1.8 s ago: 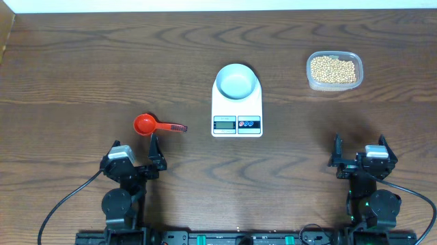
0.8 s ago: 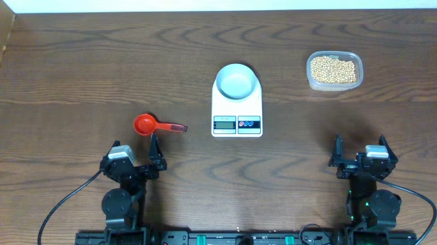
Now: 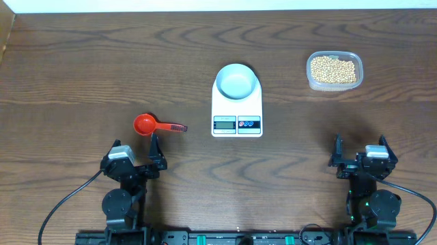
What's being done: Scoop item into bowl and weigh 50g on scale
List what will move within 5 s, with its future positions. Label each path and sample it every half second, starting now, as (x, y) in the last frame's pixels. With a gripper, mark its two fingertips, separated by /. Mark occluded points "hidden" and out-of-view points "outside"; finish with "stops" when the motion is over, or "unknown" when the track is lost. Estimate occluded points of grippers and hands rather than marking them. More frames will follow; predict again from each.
robot's left gripper: (120, 140)/(154, 136) (120, 140)/(154, 135) (115, 135)/(150, 130) (112, 119)/(145, 108) (114, 109)/(146, 94) (116, 110)/(147, 95) (114, 120)/(139, 98) (125, 134)/(141, 112) (134, 137)/(143, 124) (140, 137)/(145, 130) (142, 132)/(143, 131)

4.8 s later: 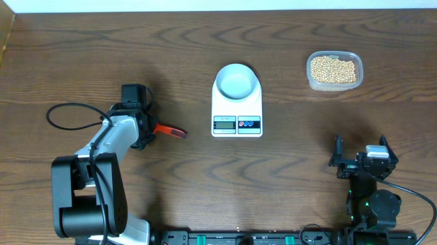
red measuring scoop: (158, 126) (160, 120) (155, 111) (150, 100) (151, 93) (161, 92) (169, 92) (179, 87) (196, 83) (221, 85) (228, 89)
robot's left gripper: (142, 133)/(143, 132) (146, 127)/(146, 126) (138, 117)/(138, 116) (131, 104)/(132, 103) (129, 98)/(129, 97) (141, 97)/(142, 96) (148, 96)/(149, 95) (160, 91)/(161, 90) (183, 81)/(184, 80) (206, 83)/(207, 83) (216, 87)/(217, 86)
robot's right gripper: (339, 135)/(379, 138) (339, 135)/(379, 138) (339, 135)/(379, 138) (339, 135)/(379, 138) (334, 133)/(375, 132) (321, 131)/(361, 122) (320, 100)/(357, 91) (296, 104)/(318, 93) (269, 103)/(289, 89) (246, 103)/(256, 93) (243, 105)/(248, 99)

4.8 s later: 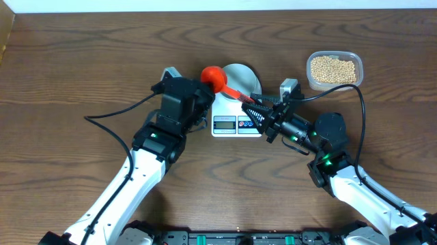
red measuring scoop: (225, 86) (234, 93) (234, 93) (235, 94) (236, 94) (236, 94) (236, 94) (236, 95) (243, 88) (274, 60) (289, 40)
robot's left gripper: (210, 84)/(211, 84) (221, 89)/(222, 88) (222, 89)/(223, 89) (225, 90)/(225, 89) (224, 91)/(225, 90) (224, 91)/(225, 90) (224, 91)/(225, 90) (224, 91)/(225, 89) (222, 97)/(228, 89) (211, 107)/(224, 90) (203, 106)/(209, 98)
robot's right gripper: (243, 104)/(250, 97) (244, 104)/(246, 101) (245, 102)/(246, 101) (245, 102)/(245, 102) (245, 102)/(245, 102) (245, 102)/(245, 102) (245, 102)/(245, 102) (245, 103)/(245, 103) (253, 96)/(253, 96) (283, 71)/(283, 71) (292, 55)/(292, 55)

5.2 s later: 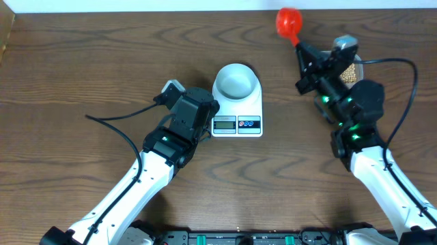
red measuring scoop: (292, 33) (299, 28) (306, 23) (305, 24) (304, 25) (303, 27) (303, 28) (303, 29) (302, 30) (304, 29) (309, 27)
robot's left gripper: (204, 99)/(205, 99) (216, 99)/(217, 99) (238, 118)/(239, 118) (239, 122)/(240, 122) (240, 123)/(241, 123) (242, 128)/(242, 128) (240, 121)/(241, 121) (243, 121)/(244, 121) (242, 123)/(243, 123) (243, 122)/(244, 122) (243, 110)/(243, 111)
robot's right gripper: (302, 43)/(302, 43) (312, 35)/(312, 35) (312, 35)/(312, 35) (310, 38)/(310, 38) (310, 38)/(310, 38) (308, 40)/(308, 40) (308, 41)/(308, 41) (308, 41)/(308, 41) (307, 42)/(307, 42) (307, 42)/(307, 42) (316, 37)/(316, 37)

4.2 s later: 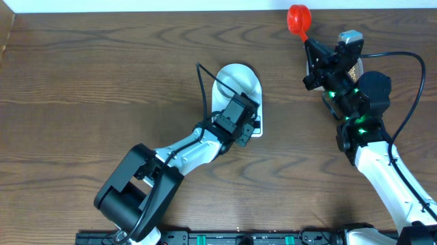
red measuring scoop: (302, 30) (306, 28) (311, 26) (315, 24) (314, 24) (314, 24) (314, 24) (318, 23) stops
robot's left gripper: (243, 123)/(243, 123) (242, 121)/(243, 121) (241, 112)/(242, 112) (240, 122)/(241, 123) (242, 120)/(243, 121) (243, 122)/(244, 122) (243, 117)/(243, 117) (238, 116)/(239, 117) (241, 120)/(242, 120) stops
robot's right gripper: (307, 42)/(307, 42) (310, 40)/(310, 40) (318, 36)/(318, 36) (318, 35)/(318, 35) (317, 36)/(317, 36) (317, 36)/(317, 36) (317, 36)/(317, 36) (322, 35)/(322, 35) stops

